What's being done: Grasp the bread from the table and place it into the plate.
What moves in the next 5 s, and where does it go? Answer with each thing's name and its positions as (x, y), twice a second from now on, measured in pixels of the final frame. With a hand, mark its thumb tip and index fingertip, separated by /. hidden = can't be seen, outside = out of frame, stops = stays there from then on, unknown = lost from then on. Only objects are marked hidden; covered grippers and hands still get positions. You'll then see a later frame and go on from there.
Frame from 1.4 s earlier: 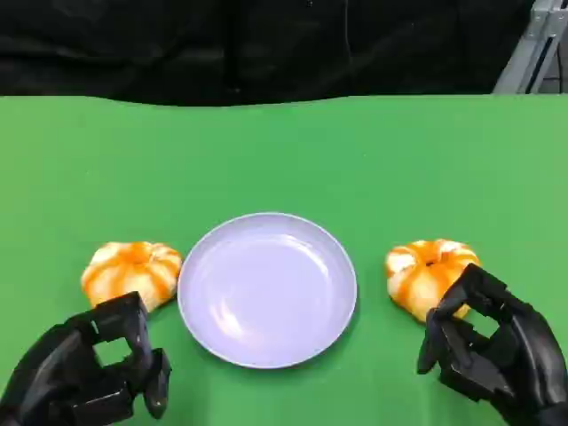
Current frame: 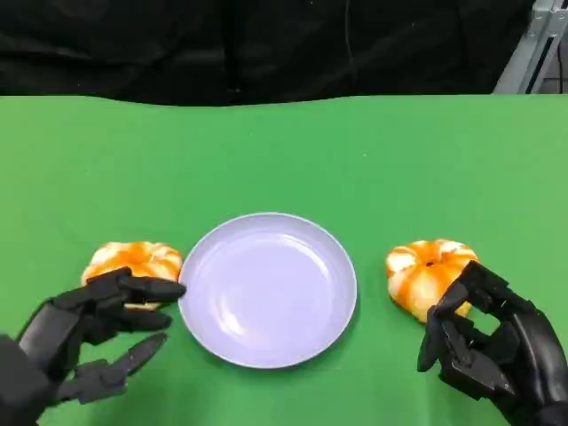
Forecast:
orange-striped bread roll: (131, 277) (133, 279) (133, 278) (131, 276) (123, 252) (170, 223) (225, 271) (246, 292) (252, 297) (257, 302) (257, 302)
left robot hand: (165, 336)/(185, 289) (154, 331)/(165, 239) (141, 319)/(160, 249) (138, 305)/(157, 256) (133, 277)/(144, 233) (177, 253)/(189, 207) (229, 298)/(247, 254) (246, 319)/(266, 275) (242, 298)/(265, 252) (239, 277)/(264, 229) (175, 365)/(165, 321)

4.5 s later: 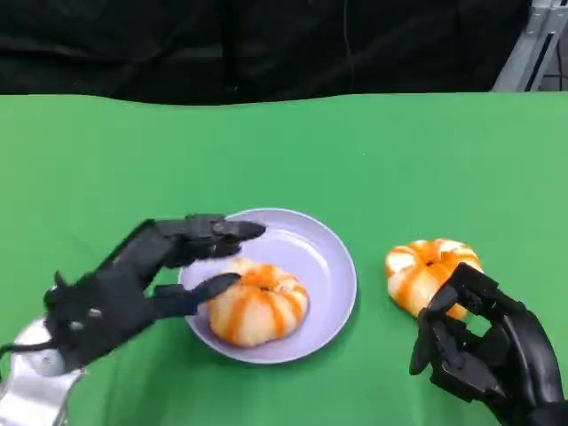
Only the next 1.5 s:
left robot hand: (239, 277)/(264, 229) (175, 365)/(165, 321) (151, 408)/(134, 366) (150, 411)/(132, 370)

